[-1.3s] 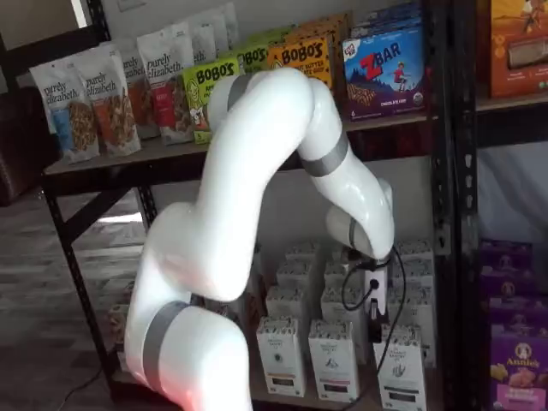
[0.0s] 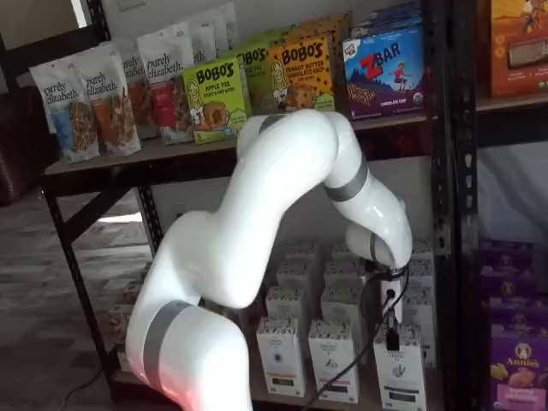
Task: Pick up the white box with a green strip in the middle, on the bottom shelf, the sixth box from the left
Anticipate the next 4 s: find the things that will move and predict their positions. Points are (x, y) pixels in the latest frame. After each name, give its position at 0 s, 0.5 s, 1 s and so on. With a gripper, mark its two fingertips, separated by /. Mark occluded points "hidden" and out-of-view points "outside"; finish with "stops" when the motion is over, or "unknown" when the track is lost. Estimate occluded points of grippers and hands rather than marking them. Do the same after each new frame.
white box with green strip: (400, 370) (400, 370) (400, 370) (400, 370) (400, 370) (400, 370) (396, 372) (380, 374) (362, 373)
gripper: (392, 344)/(393, 316) (397, 352)/(397, 324) (397, 358)/(397, 330) (396, 357)/(396, 334) (395, 357)/(395, 335) (395, 354)/(395, 335) (392, 356)/(392, 338) (377, 356)/(377, 337) (356, 355)/(358, 335)

